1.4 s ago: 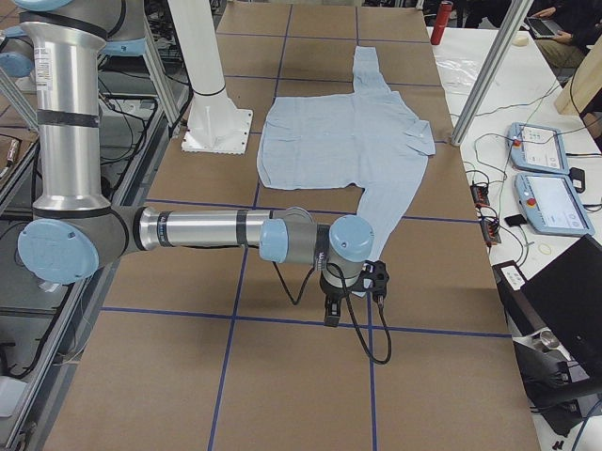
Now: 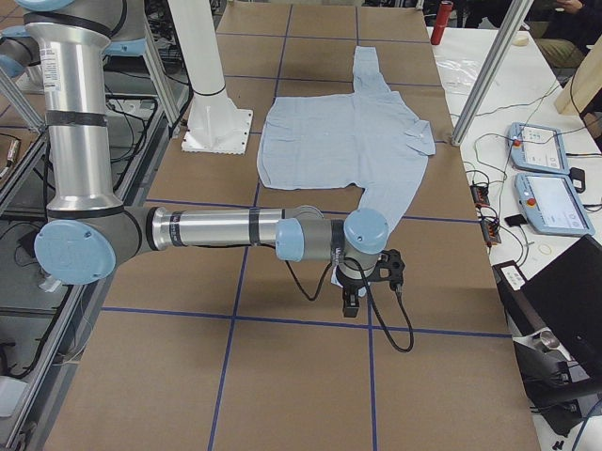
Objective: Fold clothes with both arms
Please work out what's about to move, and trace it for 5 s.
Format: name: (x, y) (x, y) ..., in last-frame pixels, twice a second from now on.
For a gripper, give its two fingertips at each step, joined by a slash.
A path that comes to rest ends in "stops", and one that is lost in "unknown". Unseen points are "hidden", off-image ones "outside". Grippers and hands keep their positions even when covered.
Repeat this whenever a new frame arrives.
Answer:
robot's left gripper: outside/(352, 0) (358, 1)/(352, 7) stops
robot's right gripper: (346, 277)/(347, 310) (354, 276)/(359, 306) (346, 262)/(349, 289) (339, 262)/(339, 288) (337, 269)/(338, 292) (337, 271)/(338, 290) (338, 276)/(338, 286) (341, 278)/(341, 279) (351, 255)/(351, 256) (370, 186)/(371, 187) (374, 114)/(374, 115)

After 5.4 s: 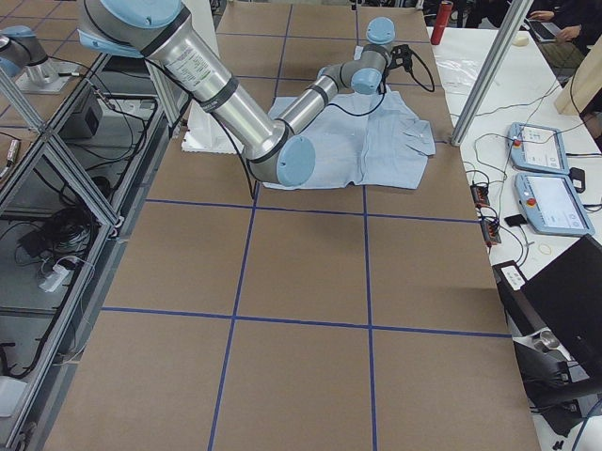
robot's left gripper: (358, 5)/(352, 11) (358, 5)/(352, 11) (359, 5)/(353, 11) (359, 5)/(354, 11) (360, 16)/(358, 24) (356, 35)/(358, 42) (354, 42)/(356, 49) (354, 44)/(355, 50) (355, 46)/(356, 50) stops
robot's right gripper: (378, 91)/(378, 92) (370, 100)/(370, 100) (357, 96)/(358, 99) (353, 86)/(358, 100) (355, 86)/(356, 101) (358, 95)/(359, 109) (358, 112)/(362, 127) stops

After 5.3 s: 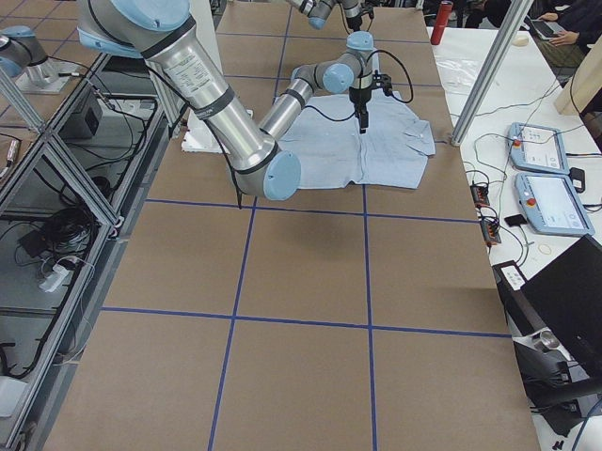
robot's left gripper: (360, 48)/(360, 48) (367, 44)/(367, 44) (374, 51)/(374, 51) (371, 81)/(371, 81) (379, 94)/(379, 94) (380, 95)/(380, 95) (379, 102)/(379, 102) (374, 121)/(374, 121) (357, 138)/(366, 138) (352, 130)/(366, 131) (334, 103)/(343, 107)
robot's right gripper: (357, 118)/(362, 133) (356, 138)/(362, 154) (357, 169)/(366, 185) (358, 193)/(369, 211) (357, 203)/(368, 223) (357, 206)/(368, 226) (357, 208)/(368, 228) (358, 210)/(368, 230) (360, 209)/(371, 229) (360, 203)/(371, 223) (344, 190)/(350, 211)

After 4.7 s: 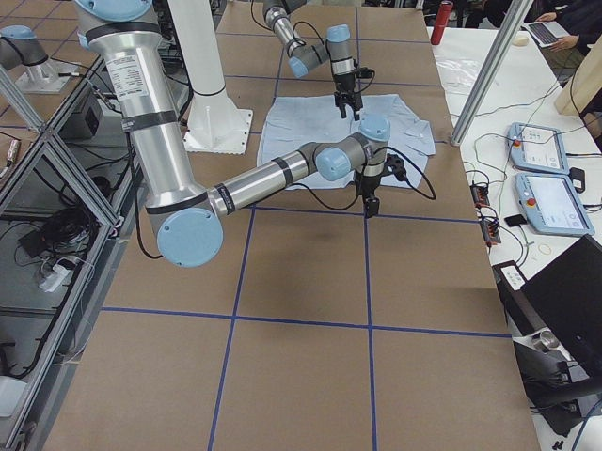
robot's left gripper: (344, 119)/(356, 121) (327, 90)/(335, 96) (316, 73)/(320, 78) (314, 72)/(317, 77) (314, 72)/(317, 77) (314, 72)/(318, 77) (314, 72)/(318, 77) (314, 72)/(318, 77) (314, 72)/(318, 78) (310, 74)/(314, 81) (290, 84)/(293, 93)
robot's right gripper: (358, 196)/(367, 217) (330, 190)/(334, 211) (300, 183)/(301, 203) (282, 176)/(282, 195) (278, 175)/(278, 191) (276, 179)/(276, 191) (274, 181)/(274, 191) (272, 184)/(272, 190) (272, 185)/(272, 189) (273, 178)/(273, 178) (279, 170)/(279, 170)

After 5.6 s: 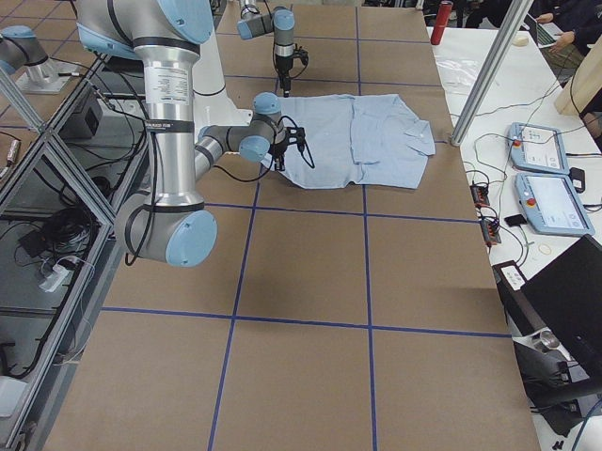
light blue shirt: (346, 141) (346, 141) (346, 141) (347, 141) (348, 140) (350, 140) (352, 140) (354, 140) (358, 139) (363, 139) (368, 137)
robot's left gripper: (282, 90)/(286, 98) (282, 93)/(285, 101) (278, 97)/(281, 104) (279, 100)/(280, 103) (280, 100)/(281, 100) (286, 97)/(286, 97) (287, 96)/(287, 96) (288, 94)/(288, 94) (293, 89)/(293, 89) (300, 79)/(300, 79) (317, 71)/(317, 71)
robot's right gripper: (282, 170)/(282, 170) (283, 170)/(283, 170) (283, 170)/(283, 170) (284, 170)/(284, 170) (286, 170)/(286, 170) (293, 167)/(293, 167) (297, 166)/(297, 167) (300, 167)/(300, 167) (307, 167)/(307, 167) (317, 161)/(317, 161) (341, 154)/(341, 155)

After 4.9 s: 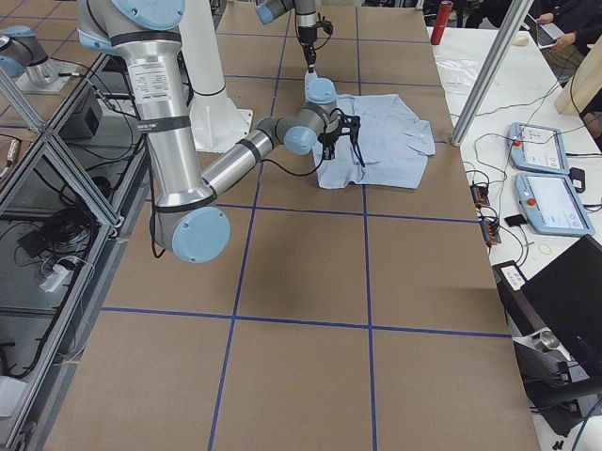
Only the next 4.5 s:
light blue shirt: (366, 138) (374, 136) (381, 137) (385, 137) stops
robot's left gripper: (311, 73)/(311, 73) (337, 68)/(337, 68) (368, 67)/(368, 67) (392, 72)/(392, 72) (400, 79)/(400, 79) (400, 80)/(400, 80) (399, 79)/(401, 81) (394, 75)/(406, 79) stops
robot's right gripper: (333, 157)/(333, 157) (364, 149)/(364, 149) (392, 150)/(392, 151) (405, 158)/(405, 159) (412, 161)/(412, 161) (416, 160)/(416, 160) (414, 160)/(413, 162) (412, 156)/(409, 171) (384, 163)/(381, 182) (370, 171)/(368, 187)

